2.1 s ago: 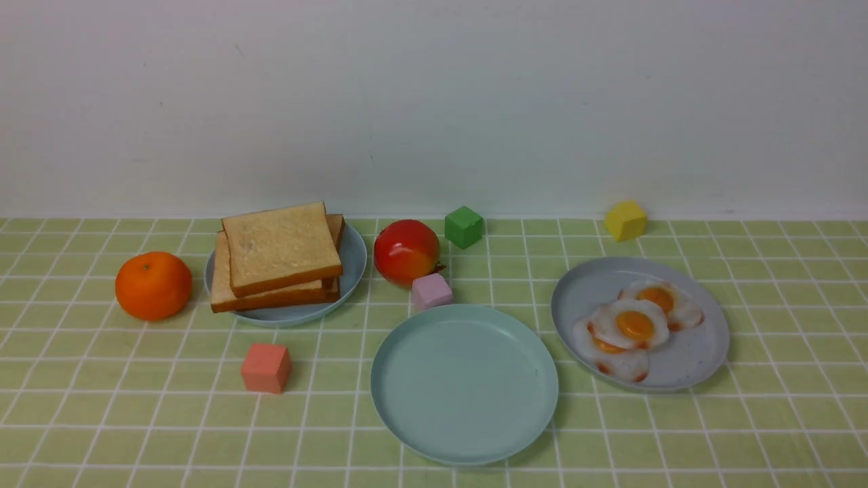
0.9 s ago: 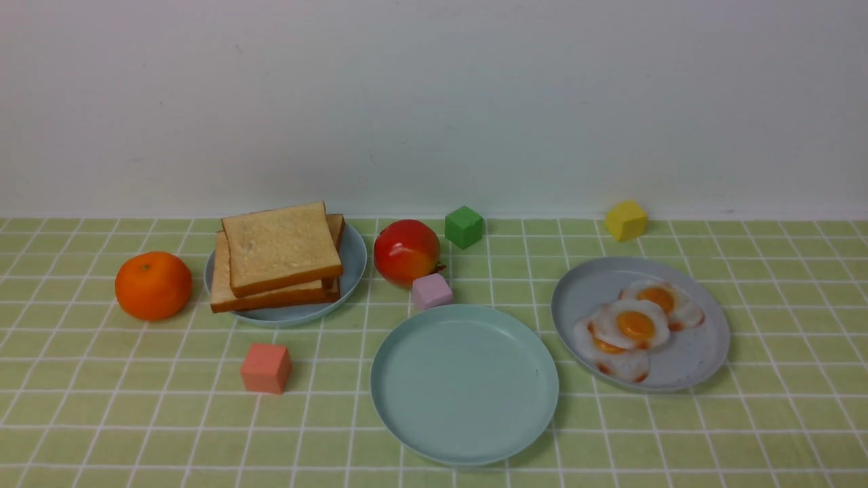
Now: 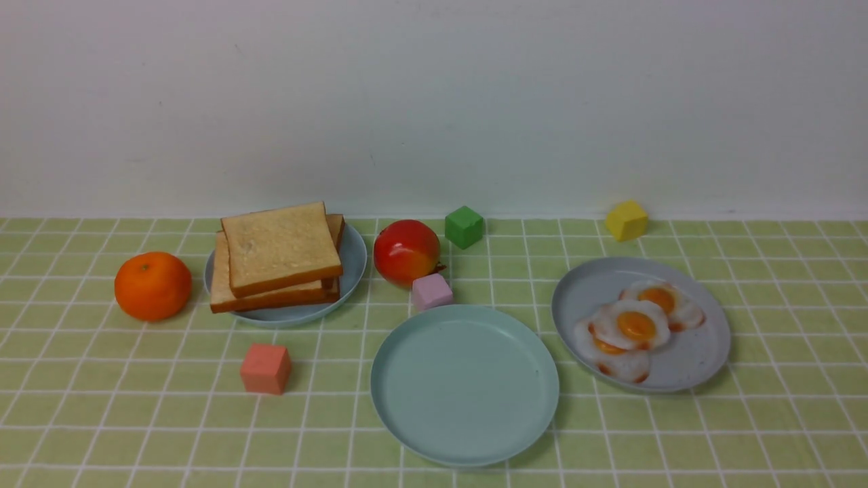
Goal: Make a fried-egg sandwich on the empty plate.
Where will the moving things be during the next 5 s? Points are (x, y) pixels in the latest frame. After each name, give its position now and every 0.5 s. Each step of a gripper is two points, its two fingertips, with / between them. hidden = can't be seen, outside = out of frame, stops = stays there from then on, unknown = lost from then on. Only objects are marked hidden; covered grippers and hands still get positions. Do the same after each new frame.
toast slice: (282, 249) (282, 249) (282, 249) (282, 249) (283, 249) (285, 248) (348, 299) (411, 350) (461, 390) stops
robot's left gripper: outside outside/(26, 161) (165, 292)/(190, 275) (206, 248)/(244, 227) (228, 257)/(255, 243) (239, 252)/(246, 249) (382, 257)/(384, 256) (408, 369)/(414, 366) (378, 361)/(431, 341) (524, 329)/(524, 329) (473, 350)/(473, 350)
robot's right gripper: outside outside (768, 297)/(797, 306) (732, 306)/(758, 312) (728, 309)/(754, 316) (725, 310)/(751, 317) (723, 323)/(749, 330) (726, 329)/(752, 334) (754, 292)/(781, 307) (701, 283)/(719, 307) (669, 311)/(686, 339)

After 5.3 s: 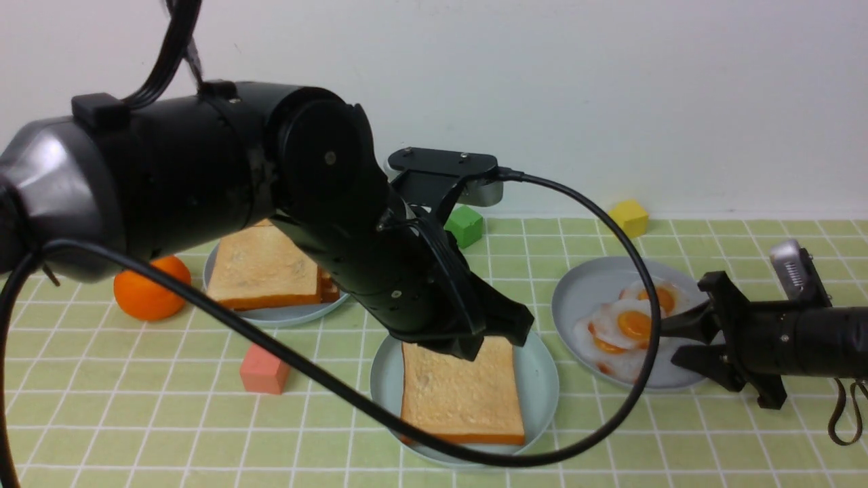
fried egg: (631, 324) (628, 323) (605, 303) (535, 325) (462, 371) stops
toast slice: (266, 266) (266, 266) (266, 266) (266, 266) (266, 266) (266, 266) (266, 266) (266, 266) (272, 262) (334, 252) (416, 287)
robot's left gripper: (473, 348)/(473, 348) (467, 360)/(467, 360) (415, 338)/(415, 338) (223, 361)/(223, 361) (191, 368)/(192, 368) (199, 246)/(201, 247) (167, 272)/(168, 272) (190, 253)/(219, 240) (224, 292)/(251, 280) (233, 259)/(242, 255) (393, 339)/(400, 334)
robot's right gripper: (654, 328)/(670, 356) (648, 322)/(661, 346) (651, 328)/(654, 334) (503, 339)/(507, 344) (488, 350)/(517, 369) (551, 279)/(595, 267) (478, 453)/(510, 384) (478, 449)/(511, 379) (478, 449)/(511, 379) (488, 460)/(523, 392) (584, 401)/(608, 372)

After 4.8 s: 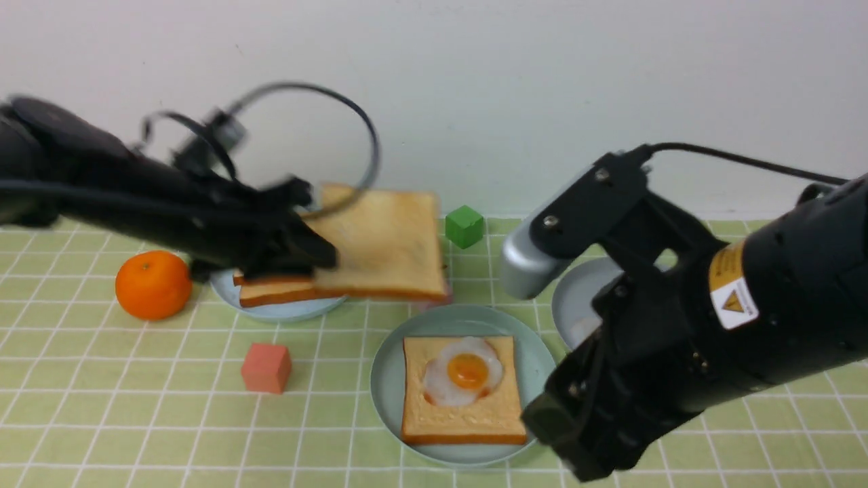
toast slice: (378, 244) (472, 351) (465, 364) stops
robot's left gripper: (327, 268)/(335, 263) (421, 373)/(429, 369) (390, 398)/(431, 381) (325, 345)/(354, 341) outside outside outside outside outside outside outside
robot's right gripper: (532, 429)/(572, 375) (615, 381)/(615, 381) (724, 320)/(724, 319) outside outside outside outside outside outside outside outside

